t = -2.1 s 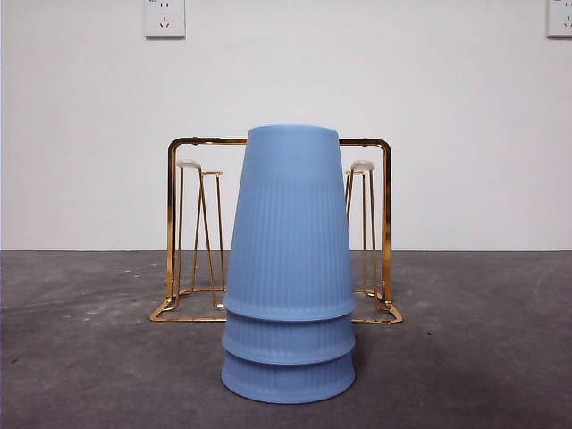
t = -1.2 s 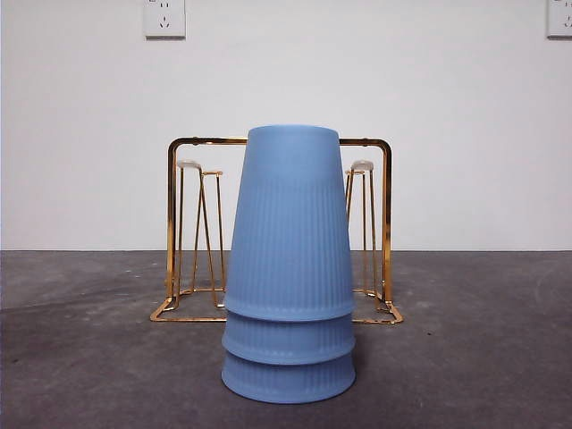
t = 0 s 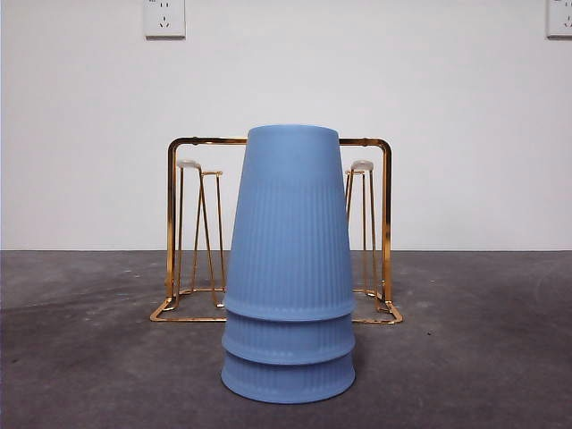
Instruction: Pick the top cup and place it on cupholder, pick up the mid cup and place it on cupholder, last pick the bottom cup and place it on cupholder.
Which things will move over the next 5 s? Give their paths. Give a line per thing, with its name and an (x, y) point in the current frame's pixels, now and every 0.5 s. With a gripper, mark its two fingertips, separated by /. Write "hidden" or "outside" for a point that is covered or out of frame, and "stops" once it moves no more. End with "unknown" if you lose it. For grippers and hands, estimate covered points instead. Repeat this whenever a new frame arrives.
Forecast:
blue ribbed cup: (290, 225) (290, 225) (290, 225) (291, 225) (291, 219) (299, 121) (331, 28) (366, 102) (372, 209) (366, 220) (366, 220)
right gripper: outside (290, 10)/(344, 71) (254, 101)/(324, 140) (245, 150)/(322, 167) (252, 151)/(321, 157) (265, 73)/(333, 80) (302, 2)/(364, 6) (335, 50)/(396, 56) (336, 165)/(396, 161) (333, 112)/(389, 128) (429, 4)/(469, 27)

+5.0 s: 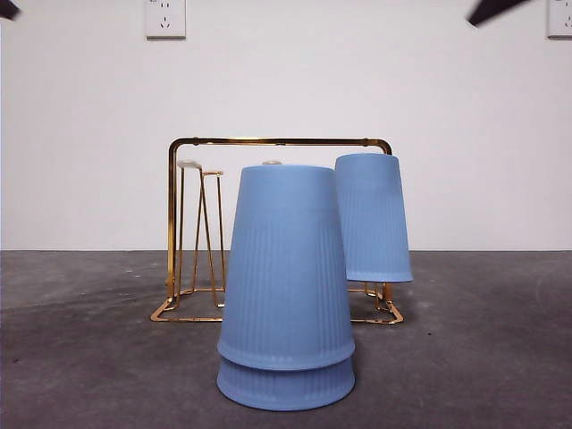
blue ribbed cup: (286, 270) (286, 270) (286, 270) (284, 266) (286, 234) (257, 113) (196, 68) (172, 147) (176, 204) (181, 216) (182, 218)
left gripper: (17, 15)/(40, 0) (157, 94)/(212, 64) (250, 189)/(328, 172) (256, 193)/(325, 192) (256, 166)/(327, 163) (220, 60)/(285, 58) (160, 24)/(220, 21) (144, 101)/(204, 101) (145, 144)/(205, 144) (135, 127)/(198, 120) outside
right gripper: (433, 0)/(472, 22) (512, 0)/(544, 23) (540, 0)/(565, 21) (541, 0)/(566, 21) (541, 0)/(566, 21) (541, 0)/(566, 21) (541, 0)/(566, 21) (541, 0)/(566, 21) (536, 0)/(562, 19) (527, 0)/(555, 15) (378, 0)/(425, 60)

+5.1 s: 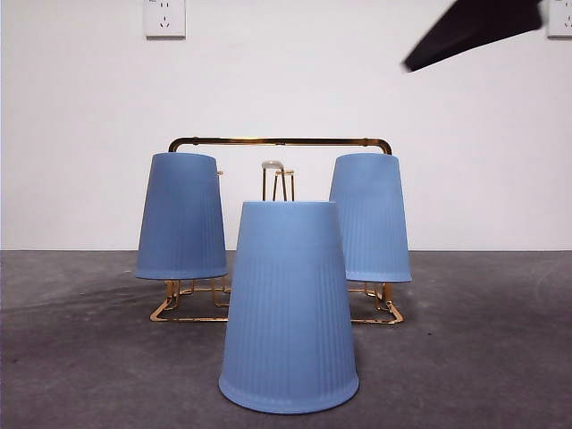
blue ribbed cup: (289, 310) (289, 310) (277, 230) (262, 127) (280, 88) (263, 204) (269, 221) stops
right gripper: (357, 0)/(407, 67) (233, 153)/(317, 193) (226, 139)/(310, 162) (224, 74)/(300, 94) (252, 44)/(314, 61) (231, 168)/(292, 171) (236, 121)/(303, 139) (248, 38)/(316, 70) outside (460, 0)/(492, 35) (438, 0)/(472, 14)

